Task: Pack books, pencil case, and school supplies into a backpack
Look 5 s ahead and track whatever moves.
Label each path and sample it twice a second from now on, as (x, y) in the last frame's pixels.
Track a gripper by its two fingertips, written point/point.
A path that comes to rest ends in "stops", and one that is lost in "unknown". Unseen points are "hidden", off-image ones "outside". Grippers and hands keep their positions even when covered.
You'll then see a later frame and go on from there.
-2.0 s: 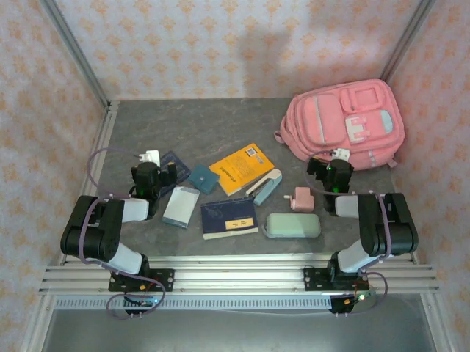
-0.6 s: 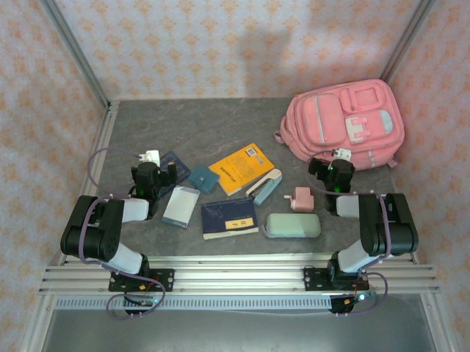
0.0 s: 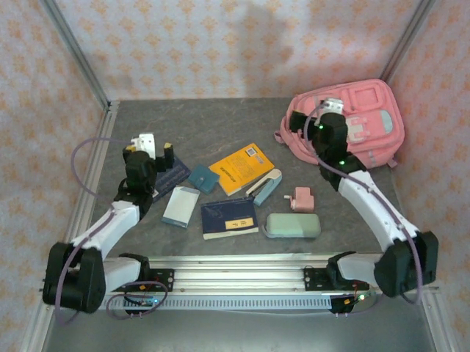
pink backpack: (342, 125) (342, 125) (342, 125) (342, 125) (341, 125) (337, 127) (332, 128) (322, 132) (289, 142) (266, 151) (266, 152)
robot's left gripper: (141, 144)/(170, 146) (164, 121)/(196, 125) (165, 155)/(195, 150) (175, 175)/(204, 177) (179, 180)/(208, 184) (183, 175)/(210, 178) (183, 163)/(210, 166) (179, 153)/(208, 156) (164, 149)/(195, 150) (172, 162)/(200, 158) (182, 171)/(208, 168)
robot's right gripper: (290, 117)/(319, 115) (279, 135)/(311, 129) (280, 134)/(305, 132) (288, 125)/(309, 123) (300, 132)/(322, 130) (304, 128)/(304, 128) (305, 115)/(305, 115) (298, 108)/(298, 108) (273, 112)/(273, 112) (233, 134)/(233, 134) (233, 127)/(245, 132)

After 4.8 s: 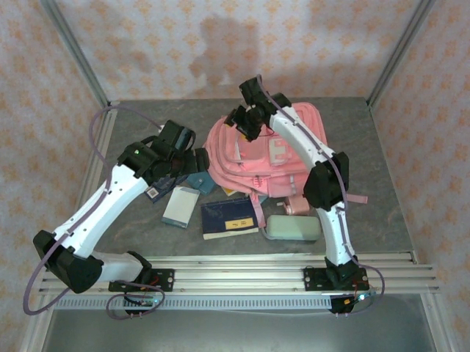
mint green pencil case: (293, 228) (293, 228) (293, 228) (293, 228) (293, 229) (293, 230) (293, 231) (293, 231) (293, 231) (292, 236) (292, 240)
pink pencil sharpener: (296, 203) (296, 203) (296, 203) (296, 203) (296, 204) (296, 206) (296, 207) (296, 207) (296, 207) (293, 211) (297, 215)
robot's left gripper: (179, 167)/(205, 164) (188, 172)/(212, 169) (193, 176)/(216, 172) (197, 176)/(219, 173) (216, 182)/(233, 182) (223, 189)/(234, 193) (232, 186)/(241, 190) (237, 190)/(245, 194) (242, 188)/(243, 189) (234, 184)/(234, 184) (226, 180)/(226, 180)
robot's right gripper: (223, 129)/(235, 136) (263, 146)/(274, 153) (254, 148)/(263, 151) (253, 154)/(256, 155) (254, 147)/(254, 147) (256, 138)/(256, 138) (255, 139)/(255, 139) (256, 138)/(256, 138) (257, 137)/(257, 137) (260, 138)/(260, 138) (263, 141)/(266, 142)

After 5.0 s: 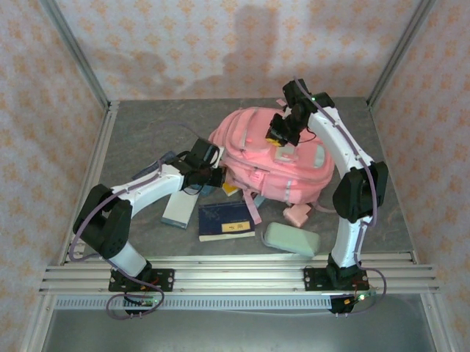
pink backpack: (272, 155) (272, 156) (272, 157) (272, 157) (272, 157) (273, 156) (275, 155) (278, 153) (281, 150) (281, 150) (277, 153)
robot's left gripper: (226, 180)/(226, 180) (228, 182)/(229, 182) (235, 194)/(244, 198) (241, 188)/(244, 189) (242, 188)/(243, 189) (244, 187)/(244, 187) (242, 176)/(242, 176) (242, 178)/(242, 178) (244, 176)/(244, 176) (243, 174)/(243, 174) (235, 170)/(235, 170)
robot's right gripper: (263, 141)/(266, 142) (264, 130)/(277, 134) (267, 140)/(281, 144) (268, 152)/(281, 156) (271, 151)/(282, 154) (274, 155)/(285, 158) (289, 170)/(307, 185) (280, 171)/(289, 191) (289, 171)/(289, 171) (293, 162)/(293, 162) (300, 162)/(300, 162)

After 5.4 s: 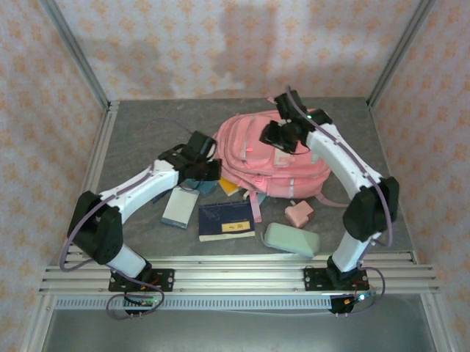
pink backpack: (273, 154) (273, 154) (273, 153) (271, 151) (269, 151) (268, 149) (273, 151) (276, 154) (279, 152) (266, 138) (257, 128)
robot's left gripper: (221, 174)/(221, 174) (210, 175)/(210, 175) (216, 177)/(229, 179) (227, 176)/(239, 180) (233, 177)/(243, 182) (239, 179)/(240, 179) (227, 171)/(227, 171) (225, 166)/(225, 166) (230, 155)/(230, 155) (229, 162)/(229, 162) (232, 162)/(232, 162)
robot's right gripper: (259, 143)/(270, 146) (235, 144)/(243, 146) (239, 141)/(239, 141) (245, 126)/(245, 126) (243, 126)/(243, 126) (243, 123)/(243, 123) (247, 129)/(247, 129) (251, 122)/(267, 125) (274, 194)/(274, 194) (289, 167)/(289, 167) (293, 156)/(293, 156)

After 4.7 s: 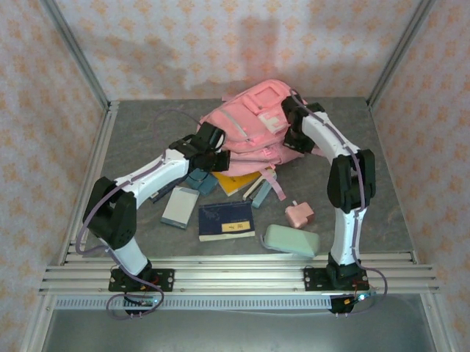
pink backpack: (257, 130) (257, 126) (258, 127) (258, 128) (258, 128) (259, 128) (263, 126) (269, 124) (273, 126) (277, 128) (280, 129)
mint green pencil case: (292, 241) (292, 241) (292, 241) (297, 232) (299, 228) stops
pink pencil sharpener: (299, 215) (299, 215) hidden hidden (300, 204) stops
robot's left gripper: (229, 166)/(229, 166) (235, 156)/(235, 156) (235, 161)/(235, 161) (233, 161)/(233, 161) (234, 161)/(234, 161) (237, 161)/(237, 161) (238, 160)/(238, 160) (223, 151)/(223, 151) (228, 152)/(228, 152) (256, 153)/(256, 153) (270, 160)/(270, 160)
robot's right gripper: (292, 151)/(294, 152) (283, 193)/(283, 193) (289, 250)/(289, 250) (297, 239)/(297, 239) (265, 177)/(281, 178) (243, 153)/(251, 166) (249, 153)/(249, 153) (268, 148)/(268, 148) (273, 133)/(278, 137) (293, 133)/(298, 138) (275, 143)/(282, 155)

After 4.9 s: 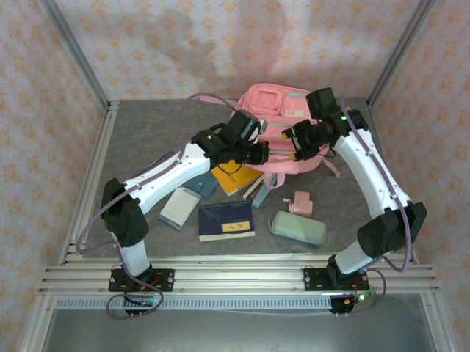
pink backpack: (280, 129) (279, 130) (279, 131) (279, 131) (280, 129) (282, 127) (283, 124) (286, 121) (279, 125) (271, 132) (266, 135)
robot's left gripper: (269, 159)/(269, 159) (269, 162)/(269, 162) (269, 162)/(269, 162) (270, 163)/(270, 163) (259, 164)/(259, 164) (239, 149)/(239, 149) (234, 136)/(234, 136) (238, 126)/(238, 126) (206, 127)/(215, 124) (212, 137)/(225, 132) (183, 160)/(199, 153)
robot's right gripper: (278, 142)/(285, 154) (270, 150)/(276, 161) (271, 154)/(277, 166) (272, 159)/(274, 161) (277, 161)/(277, 161) (278, 153)/(278, 153) (278, 150)/(278, 150) (279, 144)/(279, 144) (278, 148)/(278, 148) (241, 151)/(247, 154) (240, 151)/(257, 145)

